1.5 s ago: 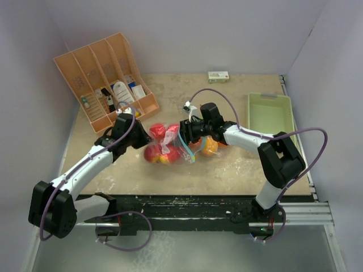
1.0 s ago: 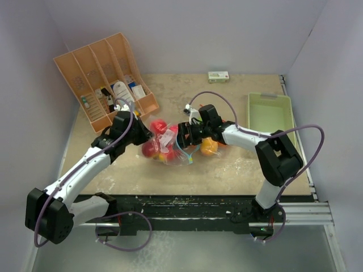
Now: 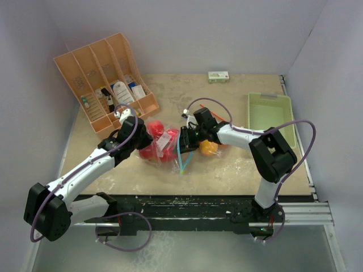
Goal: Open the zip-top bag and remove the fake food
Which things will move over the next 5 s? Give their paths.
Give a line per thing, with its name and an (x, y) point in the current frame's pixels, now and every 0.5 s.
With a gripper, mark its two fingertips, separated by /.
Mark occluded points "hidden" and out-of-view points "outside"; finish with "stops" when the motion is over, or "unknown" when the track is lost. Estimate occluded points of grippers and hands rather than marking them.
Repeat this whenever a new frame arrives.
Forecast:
clear zip-top bag with blue zipper: (163, 146) (162, 148) (162, 150) (163, 152) (164, 152) (164, 152) (166, 151) (166, 149) (162, 150) (162, 151) (157, 154)
red-yellow fake mango: (166, 155) (166, 158) (165, 162) (168, 165) (170, 165) (171, 165) (173, 163) (174, 162) (169, 163) (168, 166) (164, 170)
red fake pomegranate: (172, 137) (172, 138) (172, 140) (173, 140) (172, 139) (172, 138) (172, 137) (171, 135) (170, 136) (170, 139) (168, 143)
red fake apple: (155, 129) (153, 131) (151, 132) (151, 133) (151, 133) (151, 134) (151, 135) (150, 135) (149, 134) (150, 135) (149, 137)
red-yellow fake apple: (161, 144) (160, 146) (159, 147) (160, 148) (161, 148) (161, 148) (162, 148) (162, 147) (158, 148) (159, 150) (156, 152)
dark red fake peach: (147, 151) (147, 154) (146, 157) (146, 157) (146, 158) (147, 159) (148, 160) (149, 160) (144, 158) (145, 159) (142, 161)
robot's left gripper: (153, 138)/(153, 138) (149, 144)/(149, 144) (150, 144)/(150, 144) (150, 145)/(150, 145) (150, 145)/(150, 145) (151, 146)/(151, 146) (152, 147)/(152, 147) (151, 146)/(151, 146) (146, 144)/(146, 144) (147, 147)/(147, 147) (146, 151)/(146, 151)
robot's right gripper: (175, 152)/(177, 152) (169, 151)/(179, 153) (171, 158)/(178, 159) (180, 154)/(180, 154) (180, 144)/(188, 142) (177, 148)/(183, 147) (177, 147)/(179, 147) (182, 142)/(182, 142) (189, 139)/(189, 139) (176, 160)/(178, 159) (166, 168)/(172, 161)

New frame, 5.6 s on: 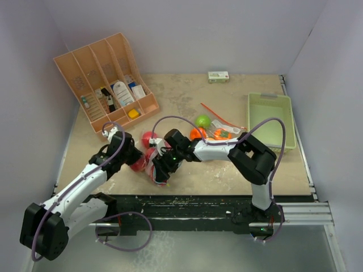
clear zip-top bag with blue zipper: (152, 158) (156, 155) (164, 152) (164, 153) (165, 154) (166, 153) (166, 153) (165, 153) (162, 152) (162, 154) (163, 156)
red-yellow fake mango: (159, 175) (174, 158) (191, 131) (229, 116) (258, 111) (265, 121) (271, 130) (276, 136) (276, 136) hidden hidden
red fake pomegranate: (164, 147) (166, 143) (165, 139) (165, 142) (167, 143) stops
red fake apple: (149, 139) (142, 142) (146, 145) (146, 144) (148, 142) (151, 140) (152, 139) (152, 138) (152, 138) (153, 140) (154, 144)
red-yellow fake apple: (153, 155) (154, 154) (162, 155) (161, 158) (161, 159) (163, 158) (163, 157) (163, 156) (162, 157) (165, 159) (167, 161)
dark red fake peach: (138, 163) (141, 167) (149, 167) (145, 167) (144, 164) (146, 162) (147, 162) (147, 160) (145, 155) (148, 158) (150, 163)
robot's left gripper: (143, 154)/(143, 154) (140, 156)/(140, 156) (142, 155)/(142, 155) (139, 158)/(139, 158) (146, 151)/(146, 151) (148, 149)/(148, 149) (148, 149)/(148, 149) (147, 148)/(147, 148) (150, 136)/(150, 136) (151, 145)/(151, 145) (147, 153)/(148, 153)
robot's right gripper: (157, 182)/(162, 175) (172, 162)/(178, 158) (189, 135)/(197, 133) (227, 108)/(234, 111) (253, 108)/(262, 116) (240, 109)/(250, 115) (195, 140)/(200, 140) (186, 153)/(186, 153) (176, 147)/(179, 146) (173, 149)/(178, 147) (177, 148)/(177, 148)

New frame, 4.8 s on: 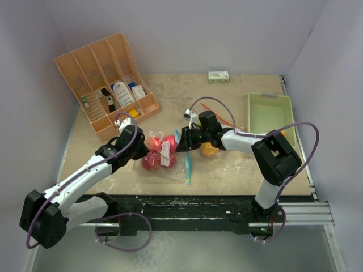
clear zip-top bag with blue zipper: (163, 156) (164, 155) (166, 155) (166, 151) (165, 149) (167, 154) stops
red fake pomegranate: (169, 143) (170, 146) (174, 148) (178, 150) (187, 152) (193, 155) (193, 156) (196, 159) (200, 163) (204, 163) (206, 162)
red fake apple: (154, 144) (153, 145) (158, 144) (163, 142) (171, 144) (176, 149) stops
red-yellow fake apple: (167, 160) (167, 162) (168, 163) (168, 161) (173, 160) (176, 165) stops
dark red fake peach: (150, 162) (150, 165) (151, 162) (151, 156) (155, 157) (158, 163) (158, 161) stops
robot's left gripper: (149, 150)/(149, 150) (139, 157)/(156, 149) (137, 150)/(152, 141) (153, 137)/(153, 137) (150, 138)/(150, 138) (150, 150)/(150, 150) stops
robot's right gripper: (176, 150)/(179, 149) (177, 145)/(177, 145) (178, 145)/(178, 145) (181, 147)/(181, 147) (183, 144)/(183, 144) (184, 140)/(192, 138) (196, 142)/(205, 140) (190, 151)/(199, 147) (190, 160)/(202, 154) (193, 163)/(207, 157) (197, 166)/(210, 161)

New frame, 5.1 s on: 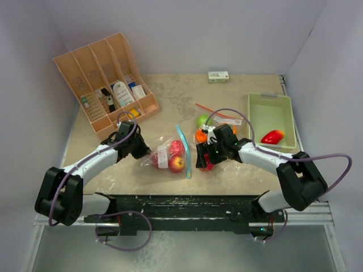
red fake pomegranate: (206, 162) (208, 140) (239, 128) (260, 123) hidden (257, 123) (257, 124) (258, 122) (257, 124) (257, 121) (257, 124)
red fake apple: (176, 148) (176, 148) (176, 148) (176, 148) (176, 148) (176, 149) (177, 153) (178, 154) (178, 152) (179, 152) (211, 121)
robot's right gripper: (197, 166)/(210, 161) (198, 143)/(212, 138) (241, 113)/(256, 119) (253, 117)/(269, 127) (246, 116)/(263, 124) (190, 140)/(203, 138) (175, 151)/(188, 146) (172, 159)/(185, 153) (170, 157)/(184, 150) (170, 154)/(182, 148) (202, 119)/(214, 119)

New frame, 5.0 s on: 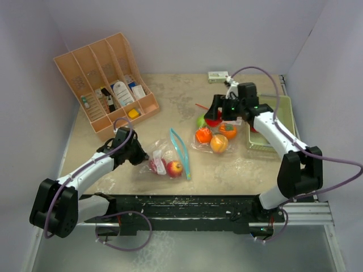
clear zip-top bag with blue zipper: (166, 157) (166, 157) (166, 157) (167, 157) (168, 157) (166, 160) (164, 166) (162, 171) (163, 168) (165, 161) (162, 162)
red fake apple: (213, 118) (252, 108) (257, 105) hidden (271, 115) (267, 113) (263, 110) (265, 112) (267, 113) stops
red-yellow fake apple: (175, 168) (175, 168) (176, 168) (176, 168) (177, 169) (176, 172) (173, 177) (167, 181) (171, 178) (177, 166) (174, 174)
robot's left gripper: (150, 158)/(150, 158) (150, 158)/(150, 158) (150, 159)/(150, 159) (152, 157)/(152, 157) (152, 156)/(152, 156) (151, 157)/(151, 157) (151, 157)/(151, 157) (151, 158)/(151, 158) (150, 159)/(150, 159) (146, 157)/(152, 153) (144, 147)/(151, 143)
robot's right gripper: (206, 117)/(218, 117) (246, 101)/(256, 111) (260, 93)/(270, 105) (254, 104)/(266, 115) (207, 133)/(210, 134) (181, 153)/(184, 152) (175, 166)/(179, 163) (168, 179)/(176, 169) (174, 155)/(178, 152) (170, 136)/(175, 133) (177, 138)/(186, 133)

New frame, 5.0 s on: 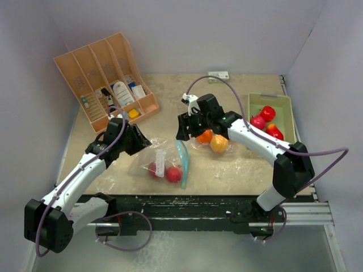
clear zip-top bag with blue zipper: (162, 162) (161, 161) (161, 157) (162, 152) stops
red-yellow fake apple: (174, 175) (176, 172) (176, 165) (175, 156) (175, 156) (175, 153) (175, 153) (179, 152) (182, 147) (197, 126) (247, 99)
dark red fake peach: (157, 170) (159, 170) (159, 166) (158, 160) stops
robot's left gripper: (144, 147)/(151, 143) (145, 146)/(145, 146) (136, 137)/(146, 133) (170, 147)/(173, 147) (175, 159)/(175, 159) (175, 165)/(175, 165) stops
robot's right gripper: (177, 138)/(186, 133) (179, 150)/(186, 147) (175, 141)/(175, 141) (172, 138)/(172, 138) (170, 137)/(173, 135) (184, 132)/(189, 131) (184, 137)/(186, 137) (175, 147)/(184, 144) (174, 156)/(184, 151) (190, 125)/(201, 121) (243, 100)/(255, 106)

